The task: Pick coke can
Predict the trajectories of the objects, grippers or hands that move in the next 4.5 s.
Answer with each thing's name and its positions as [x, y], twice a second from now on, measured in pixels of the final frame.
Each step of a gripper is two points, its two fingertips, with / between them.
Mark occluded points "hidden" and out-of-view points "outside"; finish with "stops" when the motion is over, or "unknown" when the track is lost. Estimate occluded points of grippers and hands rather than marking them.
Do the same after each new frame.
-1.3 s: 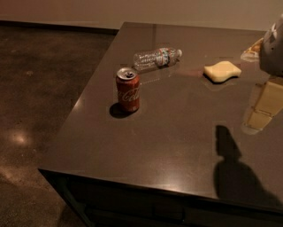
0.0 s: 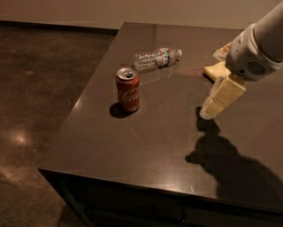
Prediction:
red Coca-Cola can: [128, 90] [128, 90] [128, 90] [128, 90] [128, 90] [128, 90] [128, 90] [129, 87] [131, 81] [137, 66]
robot gripper: [205, 115]/[215, 55] [179, 114]/[194, 57] [158, 111]/[176, 58] [146, 108]/[164, 58] [134, 106]/[153, 58] [127, 105]/[144, 60] [119, 102]/[134, 65] [121, 93]/[130, 69] [124, 84]/[132, 64] [130, 69]/[137, 47]

